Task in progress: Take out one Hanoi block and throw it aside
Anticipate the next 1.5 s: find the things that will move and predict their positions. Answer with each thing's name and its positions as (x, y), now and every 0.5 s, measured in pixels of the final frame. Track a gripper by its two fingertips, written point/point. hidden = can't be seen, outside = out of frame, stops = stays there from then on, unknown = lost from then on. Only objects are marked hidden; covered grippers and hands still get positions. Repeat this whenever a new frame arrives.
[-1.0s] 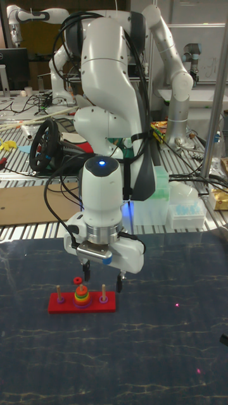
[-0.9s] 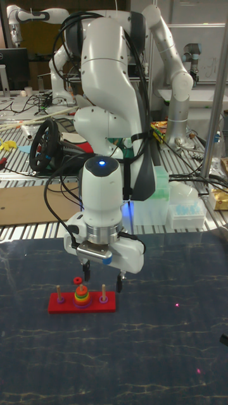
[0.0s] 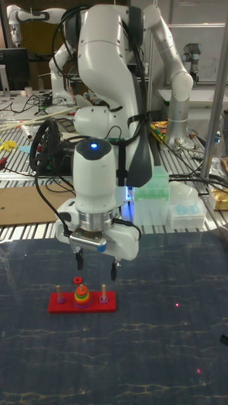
robot gripper: (81, 269)/(113, 279) (77, 268)/(110, 278) (74, 268)/(107, 277) (72, 267)/(105, 276)

